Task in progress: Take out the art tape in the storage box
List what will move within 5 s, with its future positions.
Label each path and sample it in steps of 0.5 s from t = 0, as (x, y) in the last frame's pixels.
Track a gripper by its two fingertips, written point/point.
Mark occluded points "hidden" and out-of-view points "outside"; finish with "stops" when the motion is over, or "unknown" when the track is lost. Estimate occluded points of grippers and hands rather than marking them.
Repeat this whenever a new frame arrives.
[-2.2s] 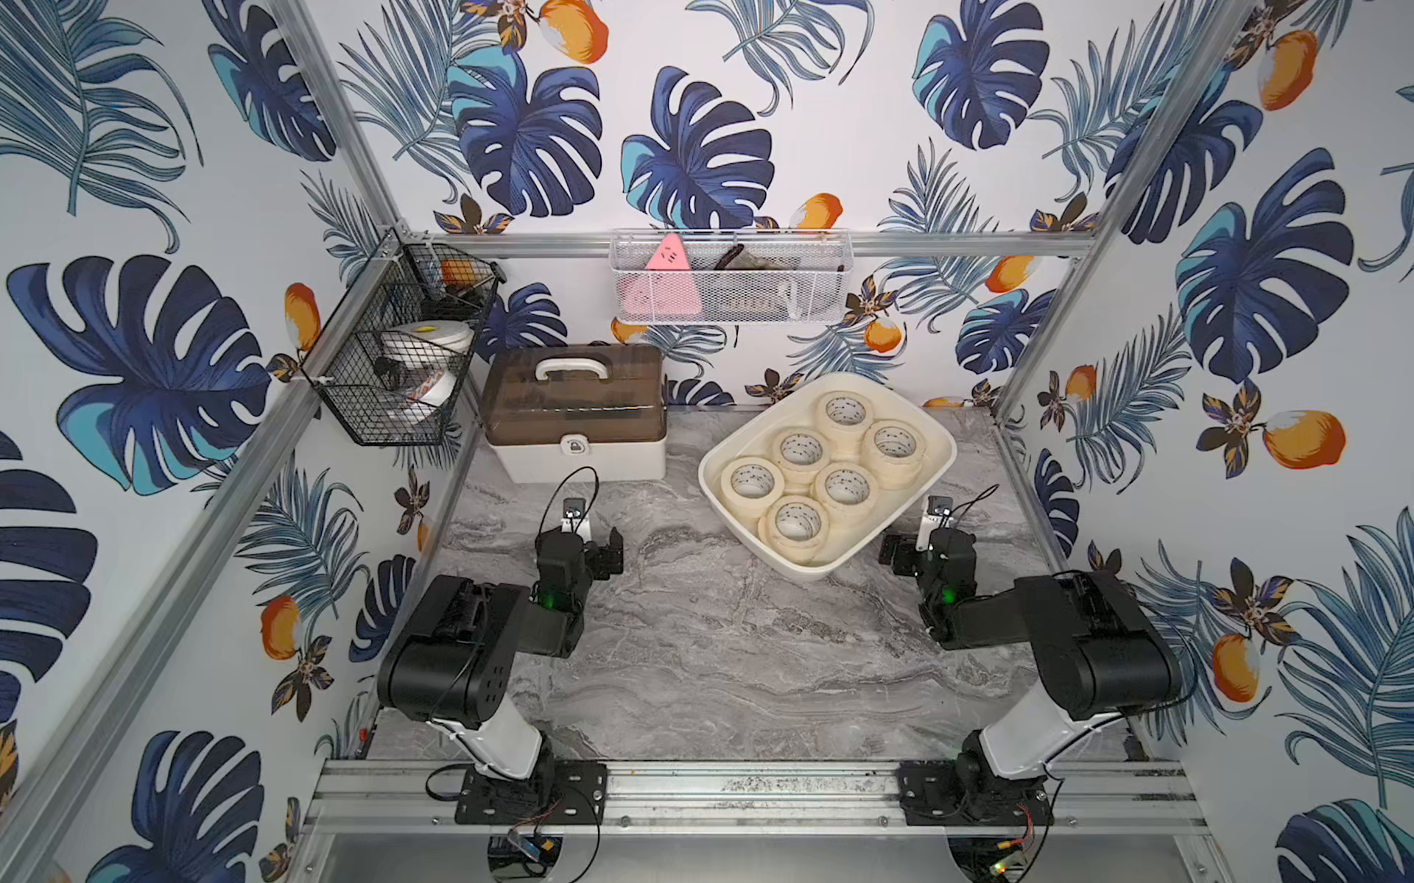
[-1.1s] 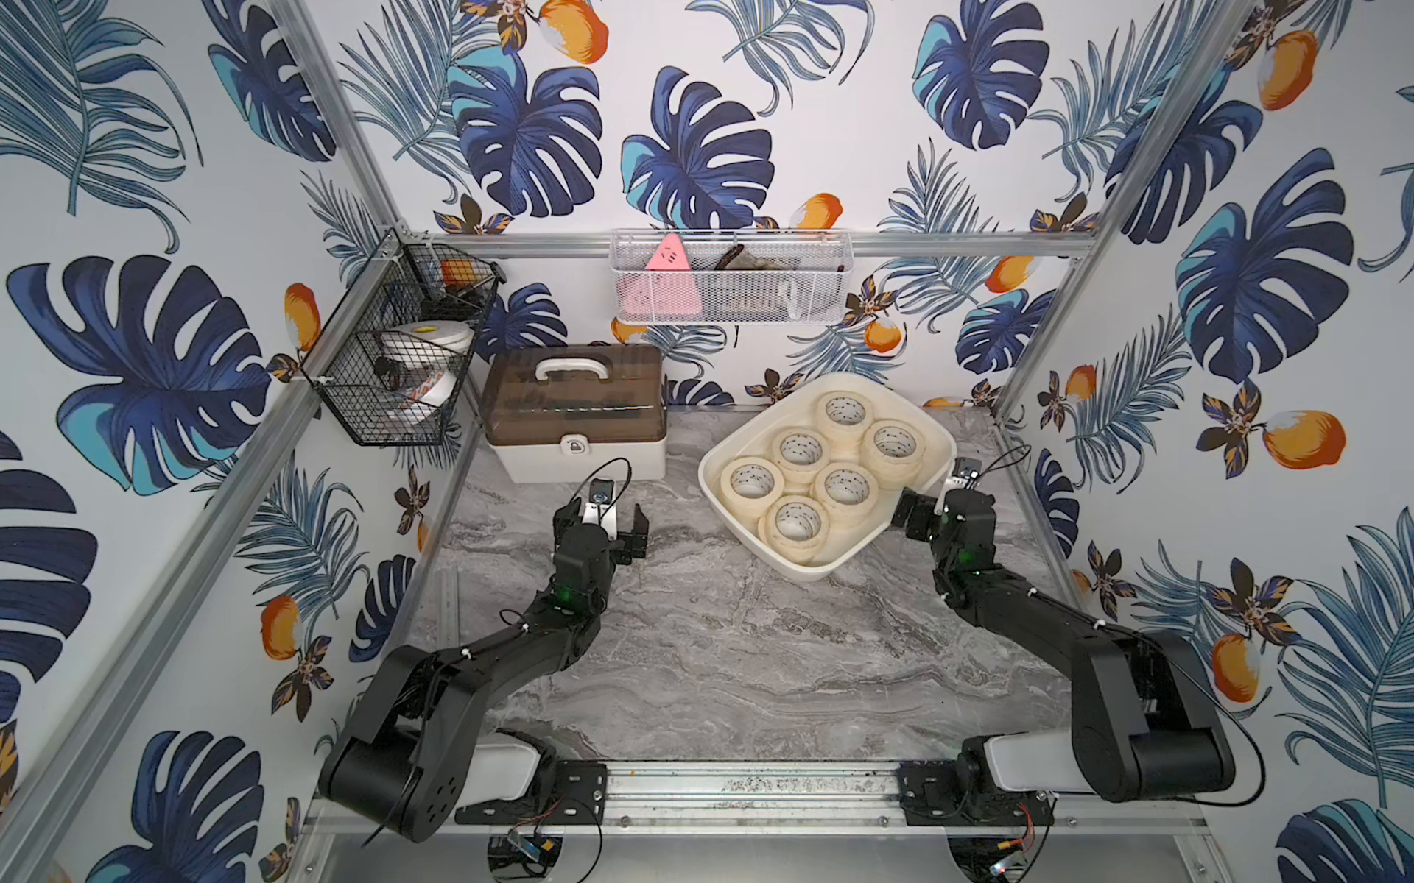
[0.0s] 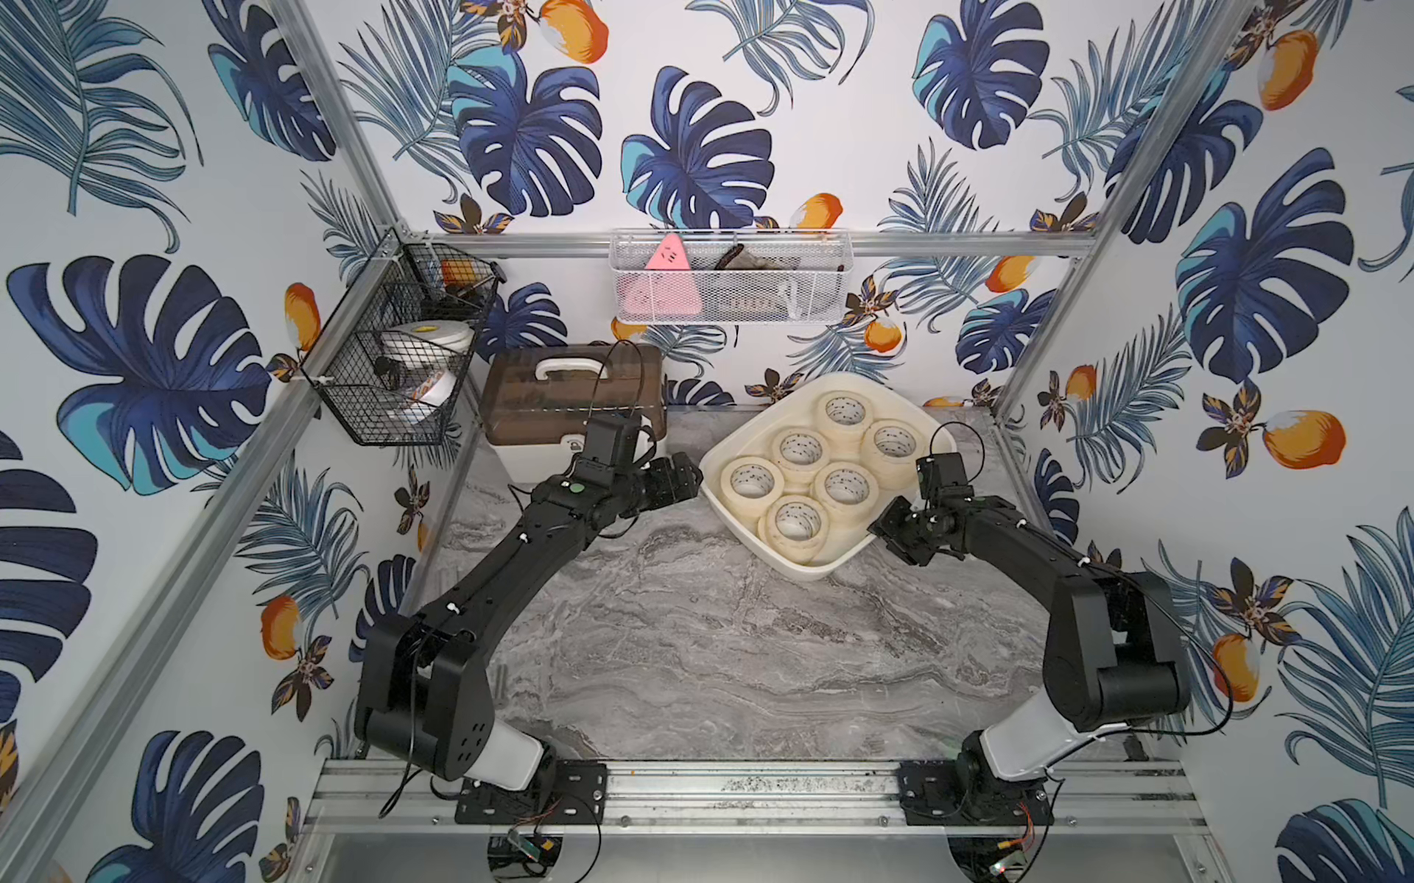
white storage tray: (826, 472) (821, 482) (795, 506) (780, 530) (781, 549) (782, 568) stops
cream masking tape roll: (842, 413) (833, 417) (799, 434) (772, 454) (758, 471) (745, 489) stops
cream masking tape roll: (893, 444) (886, 445) (855, 457) (831, 470) (821, 480) (811, 490) stops
cream masking tape roll: (800, 450) (794, 458) (768, 485) (751, 513) (748, 535) (745, 558) stops
cream masking tape roll: (846, 486) (846, 492) (826, 514) (814, 535) (814, 551) (815, 566) stops
robot's left gripper: (659, 490)/(702, 476) (680, 494)/(723, 485) (695, 509)/(738, 505) (686, 532)/(728, 529) (672, 545)/(715, 542) (665, 544)/(710, 541) (661, 542)/(710, 540) (652, 535)/(707, 533) (623, 530)/(681, 526) (614, 532)/(673, 524) (609, 530)/(669, 522)
robot's right gripper: (871, 529)/(888, 545) (876, 532)/(880, 536) (868, 553)/(873, 556) (849, 585)/(854, 586) (875, 598)/(880, 599) (877, 600)/(883, 600) (862, 581)/(885, 582) (830, 534)/(858, 542) (745, 500)/(774, 515) stops

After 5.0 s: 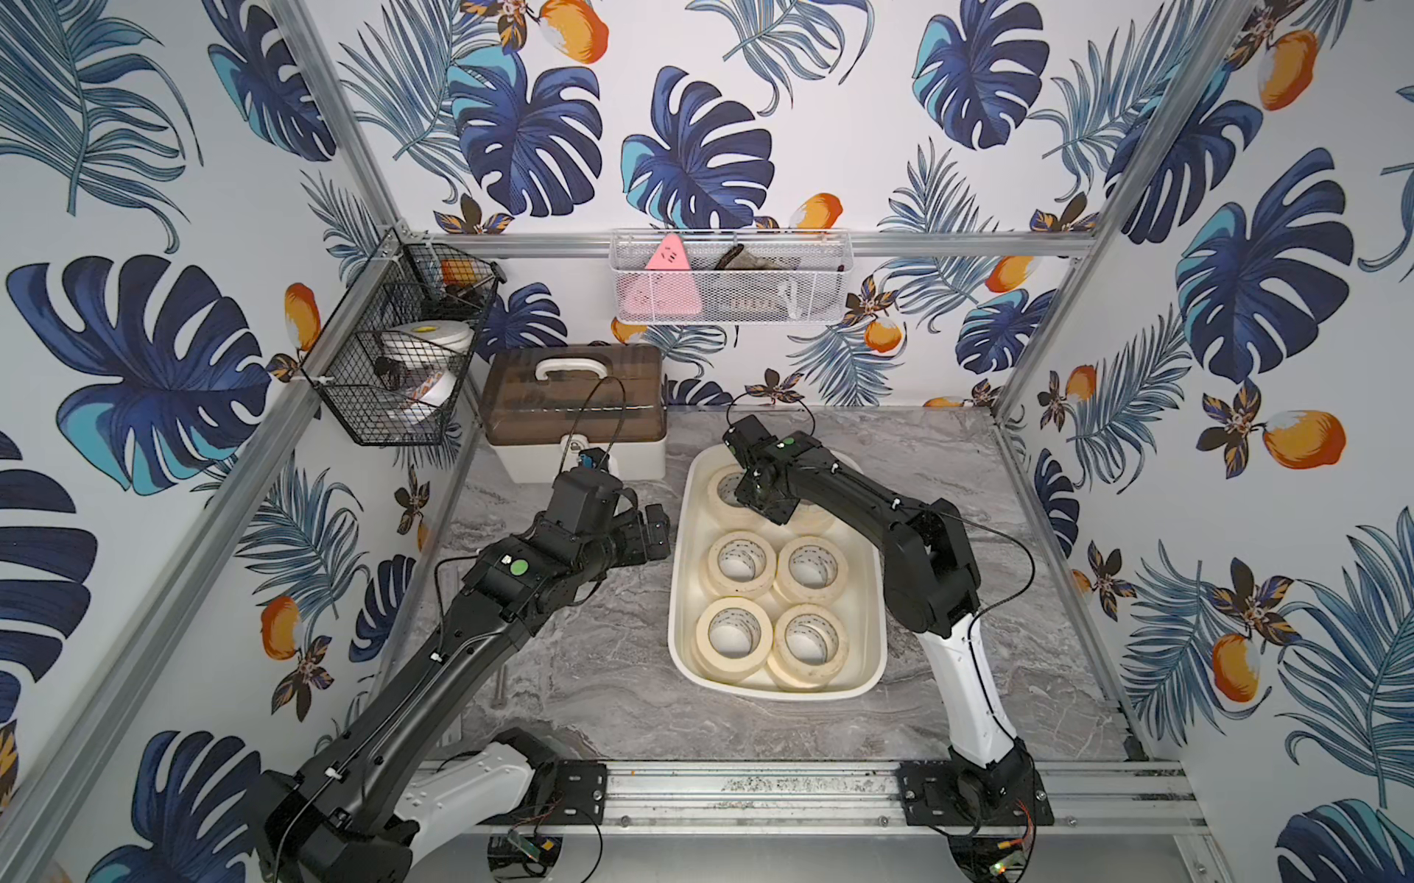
cream masking tape roll: (738, 492) (741, 487) (716, 496) (678, 522) (662, 535) (658, 538) (652, 510) (639, 495) (636, 509) (644, 515) (647, 517)
robot's left gripper: (609, 530)/(668, 522) (608, 529)/(667, 521) (607, 521)/(666, 516) (610, 515)/(663, 515) (607, 529)/(649, 530) (629, 531)/(640, 531) (625, 507)/(638, 505) (602, 499)/(613, 494) (602, 517)/(613, 513) (614, 527)/(625, 523) (619, 526)/(630, 522)
robot's right gripper: (755, 500)/(774, 511) (763, 497)/(771, 500) (738, 499)/(748, 501) (696, 524)/(706, 523) (683, 535)/(694, 533) (684, 531)/(696, 529) (689, 521)/(727, 512) (765, 501)/(804, 501) (798, 505)/(835, 508) (809, 507)/(847, 511) (822, 507)/(859, 514)

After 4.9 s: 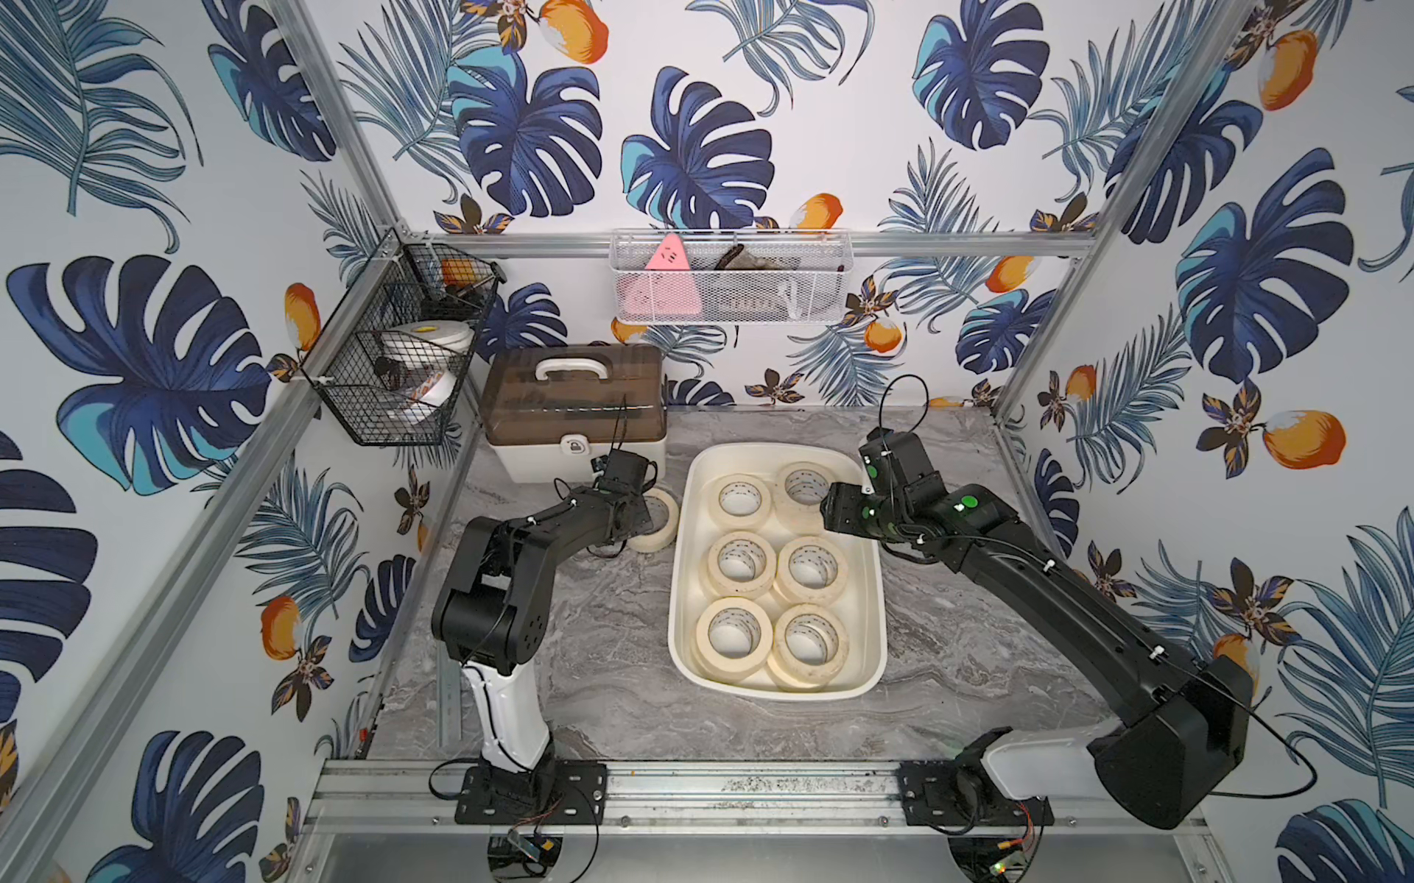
cream masking tape roll: (804, 490) (804, 490) (804, 490) (804, 490) (804, 490) (804, 490) (805, 490) (809, 480) (802, 459) (750, 470) (697, 505)
robot's left gripper: (619, 525)/(629, 521) (619, 523)/(634, 518) (610, 508)/(637, 498) (612, 497)/(665, 480) (614, 515)/(669, 503) (615, 516)/(669, 508) (616, 518)/(671, 510) (615, 518)/(670, 509) (623, 516)/(675, 510) (644, 502)/(691, 504) (638, 504)/(683, 508)
robot's right gripper: (821, 507)/(858, 513) (830, 510)/(866, 519) (836, 510)/(871, 521) (833, 510)/(867, 523) (824, 492)/(857, 504) (820, 487)/(847, 497) (821, 489)/(843, 497) (829, 490)/(836, 492) (829, 462)/(838, 465) (767, 472)/(777, 472) (716, 500)/(726, 498)

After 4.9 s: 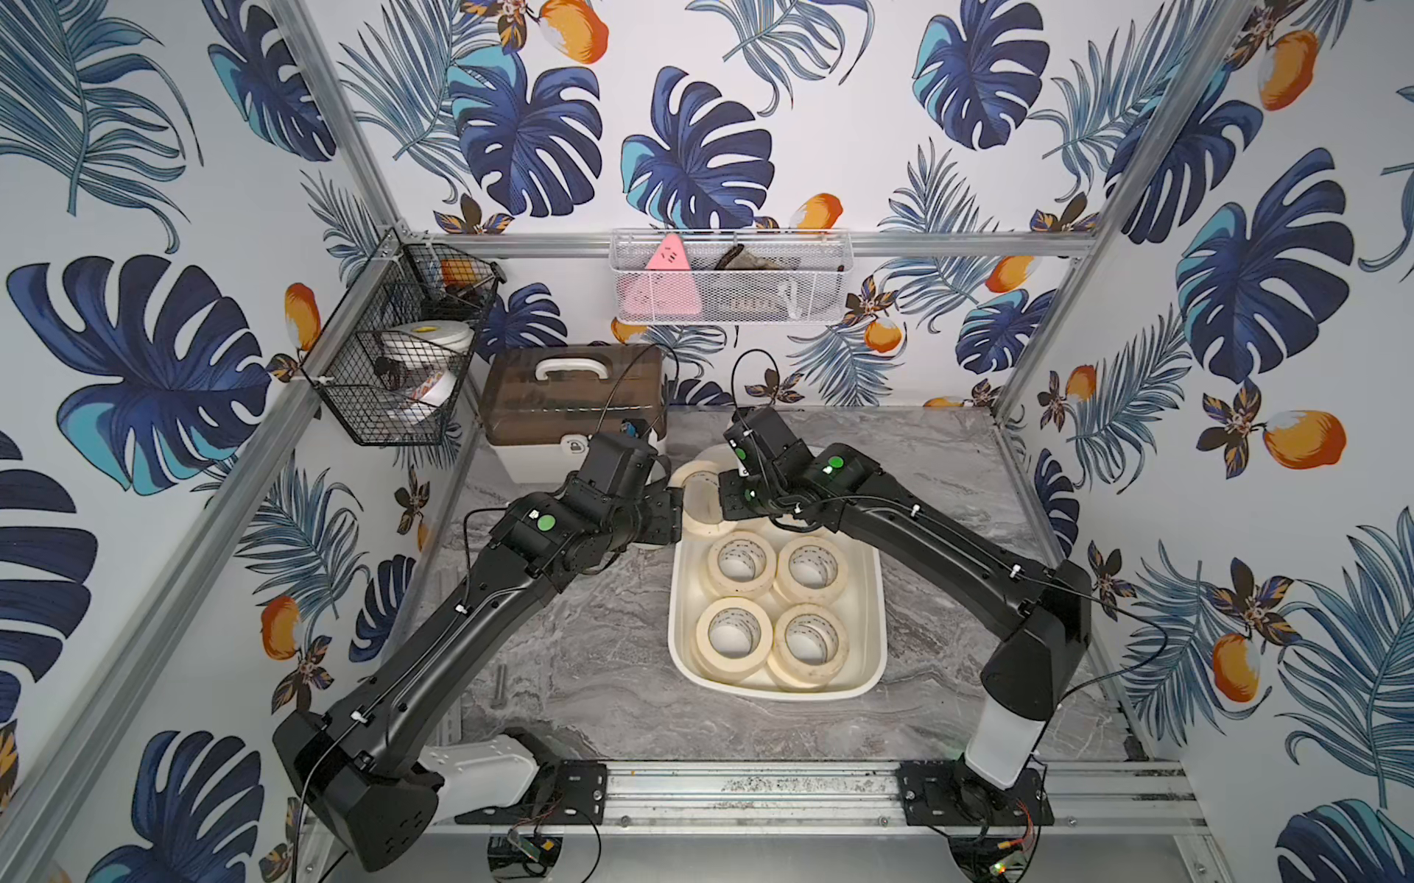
cream masking tape roll: (703, 499) (681, 521) (679, 520) (665, 519) (627, 521) (590, 523) (576, 525) (581, 521) stops
robot's left gripper: (638, 503)/(683, 507) (640, 509)/(675, 512) (652, 514)/(660, 515) (646, 505)/(659, 506) (604, 495)/(616, 491) (550, 529)/(559, 521) (546, 543)/(554, 535) (556, 539)/(564, 531) (562, 530)/(569, 522) (554, 531)/(570, 514) (544, 517)/(580, 489)
robot's right gripper: (726, 494)/(736, 493) (703, 513)/(714, 510) (705, 518)/(716, 516) (704, 515)/(739, 509) (737, 501)/(774, 500) (769, 505)/(805, 508) (776, 508)/(811, 511) (778, 509)/(814, 513) stops

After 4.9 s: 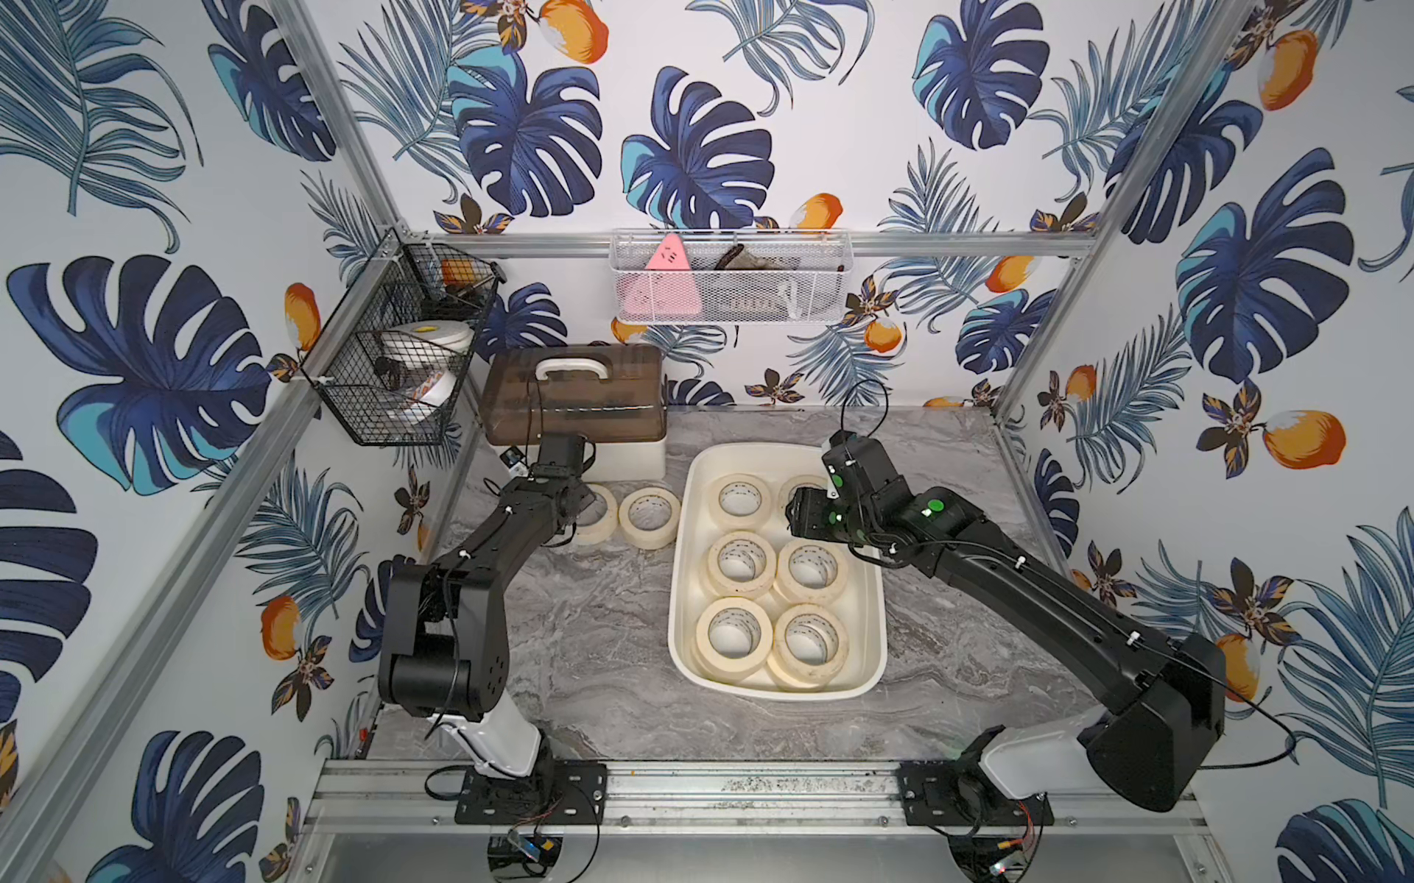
cream masking tape roll: (740, 561) (740, 561) (740, 561) (740, 561) (739, 559) (735, 551) (723, 534) (691, 531) (670, 530) (666, 532) (646, 528)
robot's left gripper: (543, 520)/(572, 495) (575, 492)/(627, 468) (602, 505)/(655, 494) (593, 554)/(647, 550) (605, 568)/(656, 564) (606, 565)/(655, 561) (634, 533)/(682, 534) (633, 520)/(676, 522) (636, 523)/(653, 525) (633, 530)/(645, 531) (601, 529)/(614, 527)
robot's right gripper: (787, 511)/(823, 515) (779, 517)/(816, 519) (759, 532)/(794, 528) (747, 536)/(776, 530) (747, 547)/(769, 542) (756, 547)/(765, 545) (740, 529)/(750, 526) (706, 518)/(715, 515) (692, 521)/(702, 517) (681, 534)/(711, 521) (708, 528)/(744, 513)

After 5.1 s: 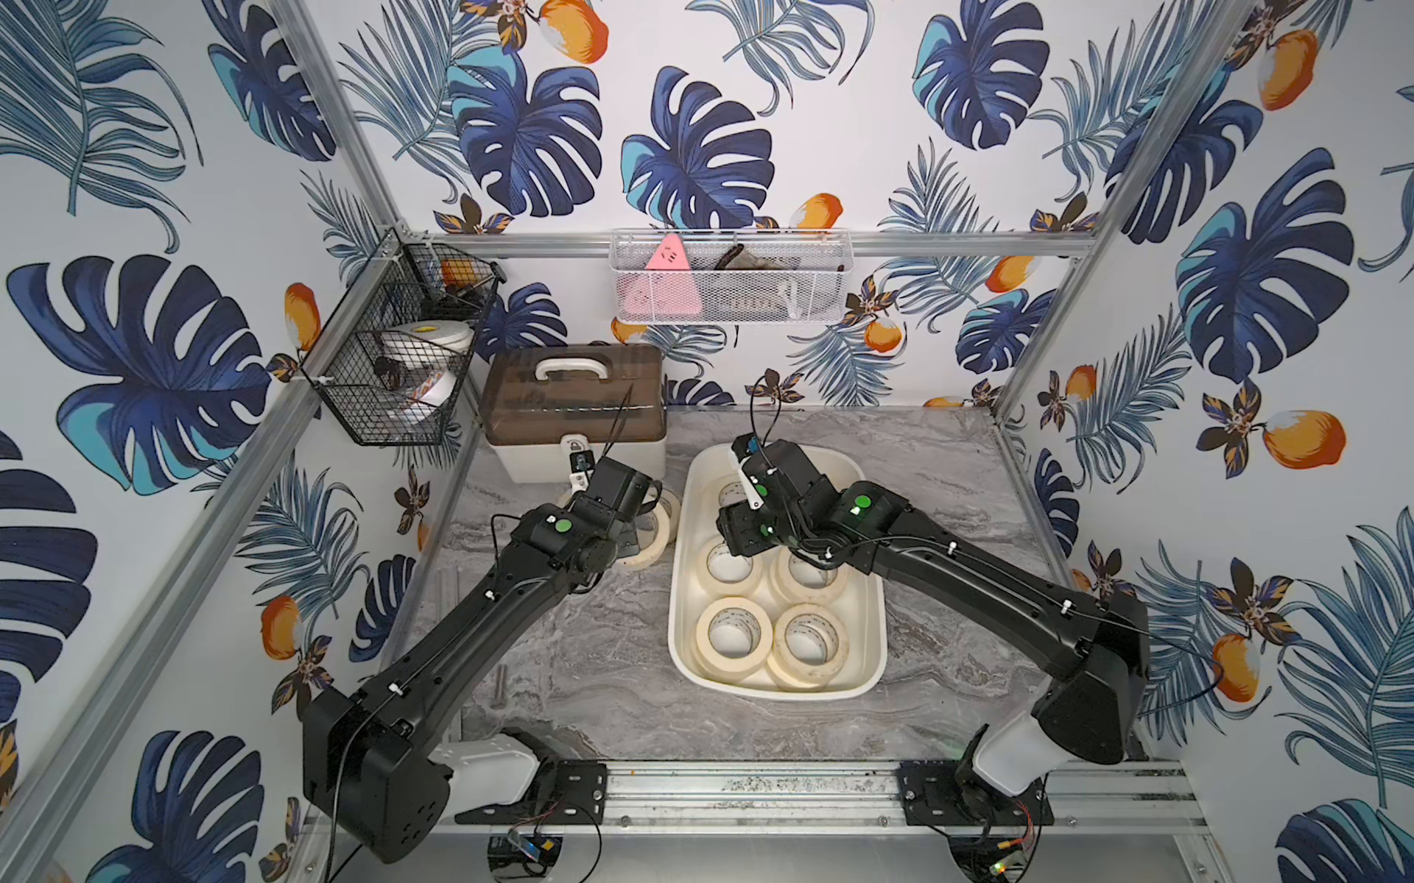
cream masking tape roll: (641, 528) (621, 565) (639, 574) stops
robot's left gripper: (594, 533)/(607, 530) (586, 570)/(597, 566) (611, 584)/(621, 580) (620, 580)/(630, 576) (613, 577)/(628, 571) (604, 561)/(641, 548) (613, 531)/(670, 519) (619, 528)/(676, 521) stops
robot's right gripper: (720, 524)/(756, 510) (775, 511)/(811, 509) (792, 516)/(827, 517) (800, 515)/(834, 517) (801, 516)/(836, 518) (808, 512)/(845, 515) (820, 537)/(856, 539) (822, 563)/(856, 565) (822, 564)/(850, 566) (826, 560)/(843, 561) (834, 556)/(838, 556)

